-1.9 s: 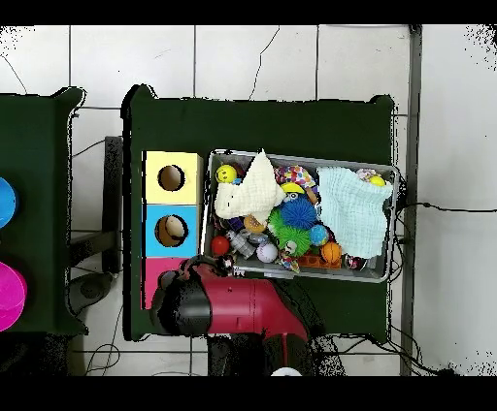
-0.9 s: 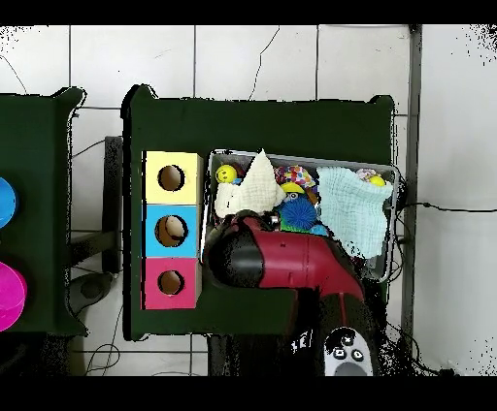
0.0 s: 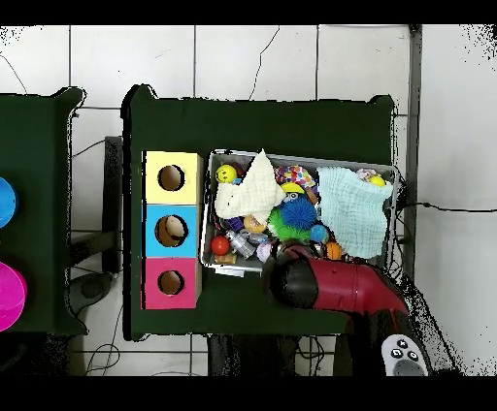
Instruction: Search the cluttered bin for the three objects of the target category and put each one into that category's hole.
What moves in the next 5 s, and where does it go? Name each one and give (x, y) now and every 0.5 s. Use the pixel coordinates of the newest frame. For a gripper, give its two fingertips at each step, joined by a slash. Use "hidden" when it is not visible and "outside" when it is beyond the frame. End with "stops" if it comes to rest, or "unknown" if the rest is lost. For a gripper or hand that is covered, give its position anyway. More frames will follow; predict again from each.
multicolored polka-dot fabric pouch: hidden (288, 262) (288, 262) (288, 262) (288, 262) (288, 262) (288, 262) (288, 262) (287, 256) (275, 249) (249, 238)
gripper: (292, 241)/(308, 240) (284, 252)/(299, 250) (282, 265)/(297, 263) (286, 266)/(301, 264) (287, 265)/(301, 263) (287, 263)/(301, 261) (293, 263)/(293, 263) (292, 262)/(292, 262) (297, 268)/(297, 268) (282, 260)/(282, 260) (251, 254)/(251, 254)

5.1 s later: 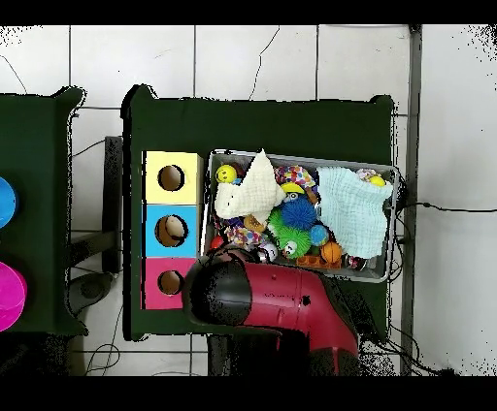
multicolored polka-dot fabric pouch: (243, 236) (221, 212) (189, 187) (161, 176) (153, 176) (163, 178) (165, 179) (165, 177) (165, 174) (168, 172) hidden
gripper: (245, 250)/(245, 250) (222, 227)/(222, 227) (189, 201)/(189, 201) (156, 187)/(156, 187) (152, 188)/(152, 188) (170, 193)/(170, 193) (178, 199)/(178, 199) (171, 185)/(171, 185) (167, 172)/(167, 172) (183, 158)/(183, 158) (184, 152)/(184, 152)

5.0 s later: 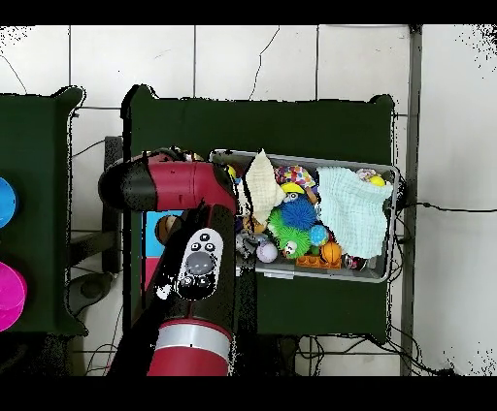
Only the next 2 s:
gripper: (184, 152)/(184, 152) (184, 155)/(184, 155) (181, 162)/(181, 162) (179, 168)/(179, 168) (180, 183)/(180, 183)

